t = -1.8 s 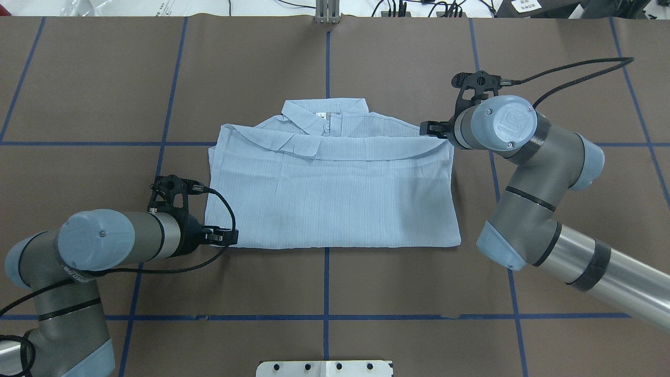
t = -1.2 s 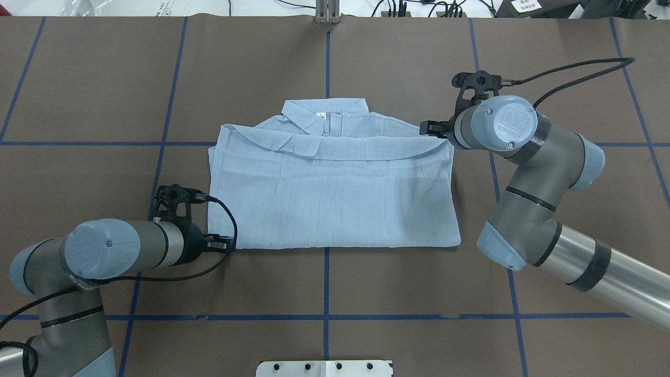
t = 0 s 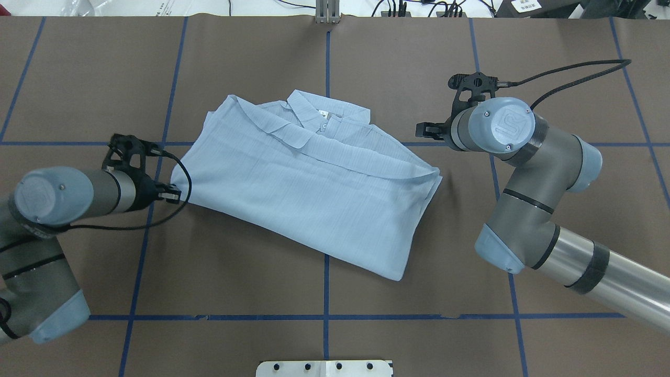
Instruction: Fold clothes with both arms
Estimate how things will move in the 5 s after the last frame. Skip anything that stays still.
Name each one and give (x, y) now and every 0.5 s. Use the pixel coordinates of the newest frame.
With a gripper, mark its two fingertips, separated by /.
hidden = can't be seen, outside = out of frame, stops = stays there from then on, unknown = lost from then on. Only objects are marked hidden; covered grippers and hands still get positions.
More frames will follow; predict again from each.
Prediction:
light blue shirt: (312, 179) (271, 161) (263, 156) (259, 152) stops
robot's left gripper: (169, 181)/(170, 181) (159, 92)/(160, 93) (182, 50)/(188, 52) (156, 49)/(186, 62) (141, 58)/(175, 72) (142, 60)/(175, 74) stops
robot's right gripper: (425, 133)/(463, 137) (417, 136)/(455, 139) (404, 142)/(442, 146) (365, 151)/(404, 159) (332, 149)/(363, 158) (333, 147)/(352, 153) (329, 142)/(347, 147) (331, 140)/(347, 145) (334, 141)/(348, 145) (341, 141)/(341, 141) (338, 131)/(338, 131)

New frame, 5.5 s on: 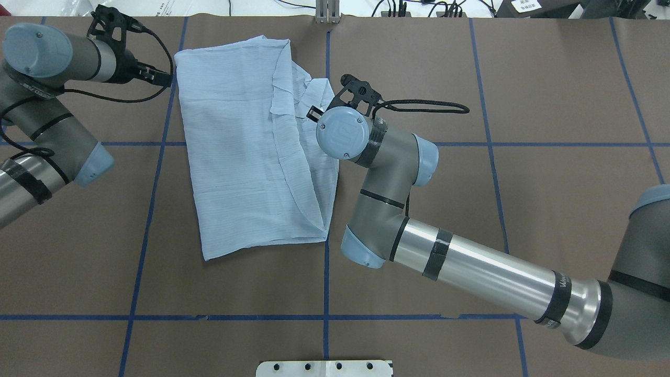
light blue shirt: (255, 149) (255, 149) (255, 149) (255, 149) (256, 149) (271, 155) (301, 167) (309, 167) stops
robot's right gripper: (330, 125)/(336, 129) (327, 125)/(347, 142) (331, 129)/(350, 145) (332, 133)/(348, 147) (338, 138)/(340, 139) (368, 167)/(369, 168) (387, 177)/(388, 178) (391, 167)/(394, 168) (357, 152)/(390, 164) (323, 141)/(366, 148) (323, 165)/(366, 161)

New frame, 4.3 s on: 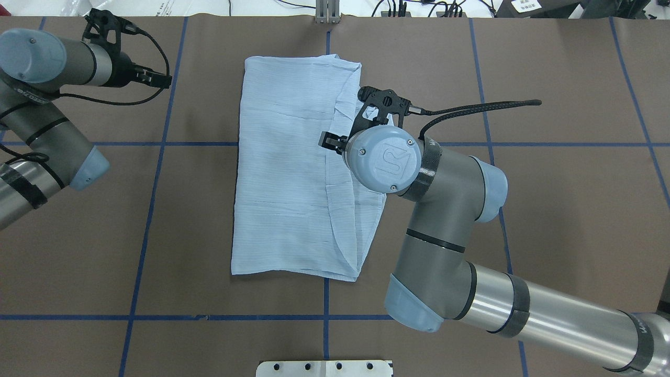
robot's right gripper: (336, 144)/(376, 157) (316, 143)/(359, 144) (326, 191)/(367, 179) (310, 213)/(344, 195) (323, 228)/(350, 209) (332, 236)/(353, 220) (333, 242)/(353, 226) (339, 242)/(355, 229) (374, 226)/(374, 226) (410, 239)/(420, 231) (379, 205)/(416, 186)

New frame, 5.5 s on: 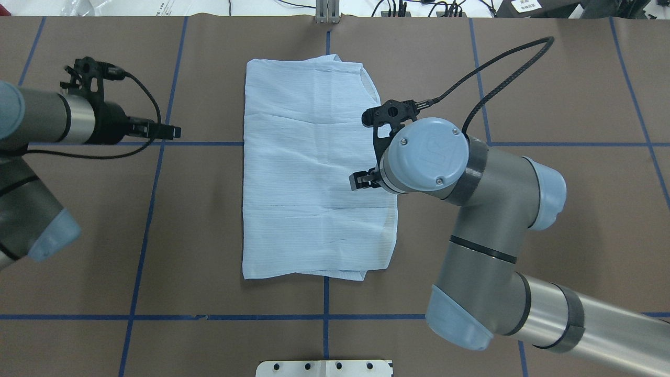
robot's left gripper: (147, 124)/(180, 131) (190, 212)/(227, 211) (225, 265)/(260, 257) (245, 268)/(268, 261) (240, 267)/(264, 260) (242, 268)/(263, 262) (254, 265)/(255, 265) stops
robot's right gripper: (365, 183)/(408, 173) (372, 183)/(415, 181) (375, 182)/(417, 182) (375, 182)/(418, 182) (374, 184)/(417, 184) (374, 185)/(416, 185) (373, 188)/(415, 188) (358, 219)/(399, 230) (345, 249)/(383, 268) (335, 254)/(370, 275) (336, 265)/(369, 286)

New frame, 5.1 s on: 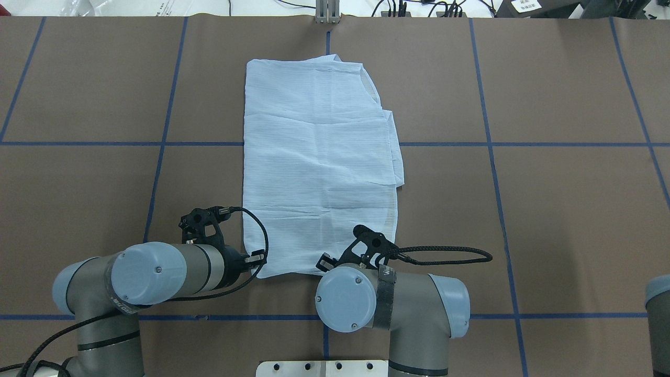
robot's right gripper: (336, 266)/(369, 286) (340, 268)/(361, 283) (339, 265)/(362, 281) (338, 262)/(361, 278) (342, 256)/(357, 269) (341, 256)/(359, 269) (339, 256)/(362, 273) (343, 261)/(357, 272) (349, 264)/(351, 265) (351, 260)/(351, 260) (359, 262)/(360, 262)

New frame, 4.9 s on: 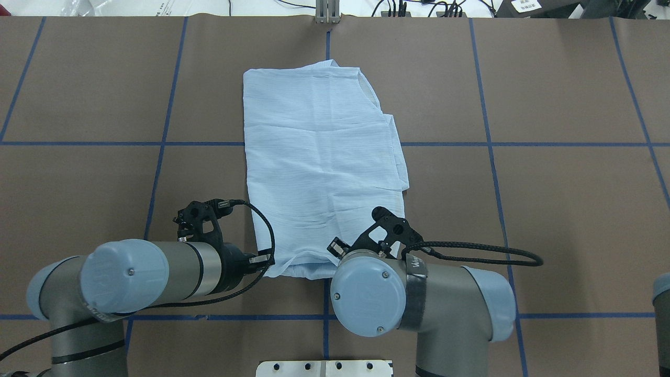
light blue shirt: (321, 173) (323, 198) (321, 195) (318, 179) (316, 168) (314, 163) (312, 158) stops
robot's left gripper: (267, 262)/(267, 262) (268, 282)/(268, 282) (269, 267)/(269, 267) (244, 185)/(245, 185) (240, 133)/(240, 133) (239, 119)/(239, 119) (239, 113)/(239, 113) (236, 111)/(244, 111) (201, 114)/(239, 118) (127, 122)/(171, 136) outside/(45, 130)
robot's right gripper: (358, 261)/(358, 261) (368, 280)/(368, 280) (366, 258)/(366, 258) (357, 189)/(357, 189) (334, 140)/(334, 140) (327, 114)/(327, 114) (326, 105)/(326, 105) (309, 95)/(325, 102) (298, 81)/(336, 95) (394, 68)/(437, 71) (583, 66)/(627, 56)

